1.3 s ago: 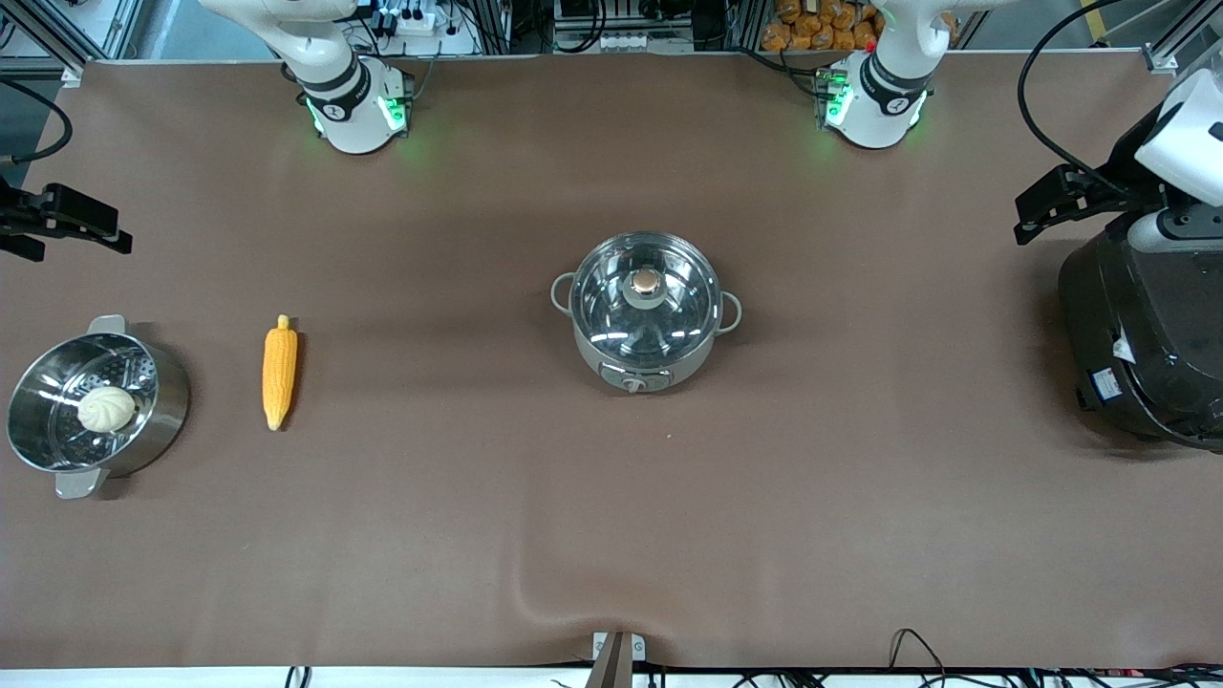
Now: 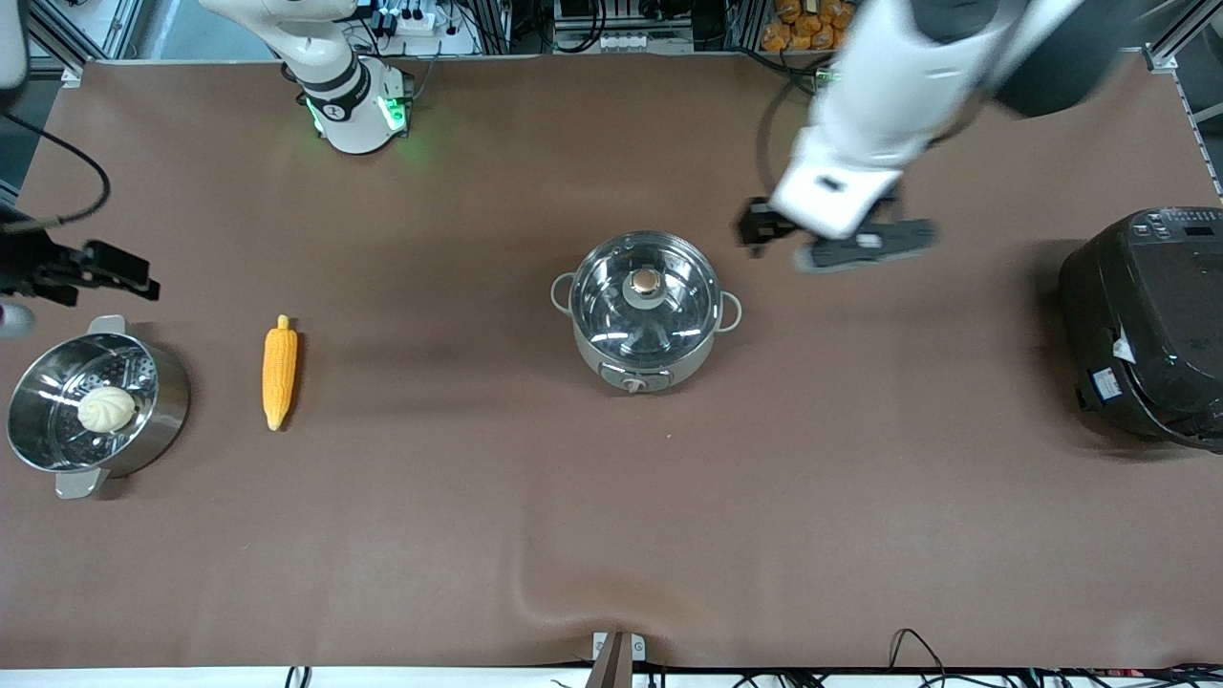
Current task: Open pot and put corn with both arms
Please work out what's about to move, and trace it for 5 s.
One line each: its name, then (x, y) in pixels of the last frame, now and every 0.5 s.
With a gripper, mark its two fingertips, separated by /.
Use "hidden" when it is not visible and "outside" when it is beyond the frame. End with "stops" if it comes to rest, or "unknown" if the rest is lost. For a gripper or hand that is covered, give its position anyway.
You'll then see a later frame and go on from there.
yellow corn cob: (279, 373) (279, 373) (279, 373) (279, 373) (282, 378) (284, 382) (284, 385) (283, 368) (315, 355) (374, 344) (544, 316)
glass pot lid with knob: (646, 298) (646, 298) (646, 298) (646, 298) (646, 298) (646, 298) (646, 298) (646, 298) (670, 303) (777, 311) (949, 338)
robot's left gripper: (756, 251)/(826, 237) (615, 252)/(673, 233) (617, 268)/(672, 250) (619, 275)/(671, 260) (619, 281)/(664, 269) (623, 285)/(665, 274) (629, 290)/(667, 279) (629, 289)/(657, 281) (635, 293)/(663, 284) (756, 299)/(790, 289) (953, 333)/(986, 323)
robot's right gripper: (78, 298)/(154, 293) (135, 334)/(198, 341) (190, 358)/(244, 362) (246, 359)/(295, 358) (250, 370)/(298, 364) (263, 370)/(301, 366) (281, 381)/(300, 378) (262, 365)/(282, 361) (303, 348)/(324, 345) (364, 340)/(386, 341) (546, 306)/(567, 308)

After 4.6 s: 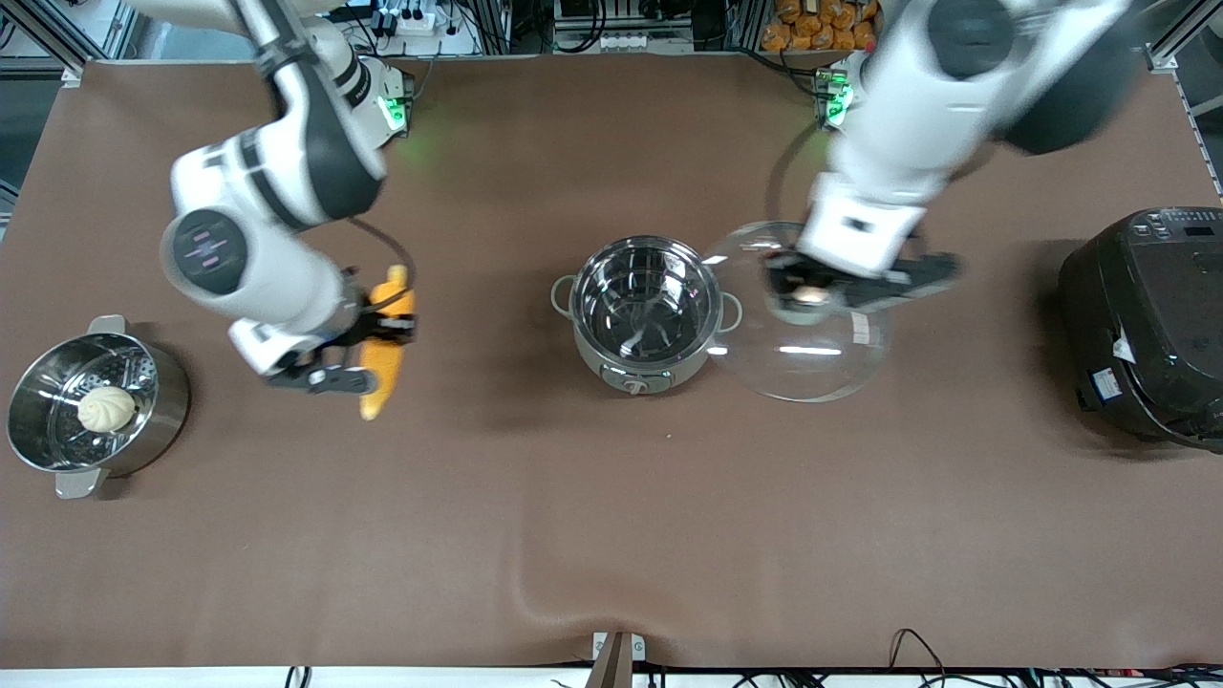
yellow corn cob: (384, 342) (555, 314) (644, 302) stops
glass pot lid with knob: (797, 312) (951, 341) (949, 373) (922, 384) (913, 382) stops
robot's left gripper: (783, 302)/(818, 292) (960, 336)/(993, 326) (949, 370)/(975, 360) (917, 383)/(942, 374) (911, 379)/(937, 373) (910, 388)/(945, 379) (978, 404)/(1038, 389) (1078, 337)/(1153, 316) (1087, 283)/(1167, 269) (1050, 252)/(1134, 248) (1041, 243)/(1124, 241)
robot's right gripper: (379, 337)/(402, 338) (563, 304)/(584, 306) (639, 290)/(659, 294) (609, 306)/(656, 318) (441, 345)/(501, 363) (230, 318)/(301, 323) (75, 218)/(158, 224) (38, 217)/(118, 220) (41, 221)/(121, 223) stops

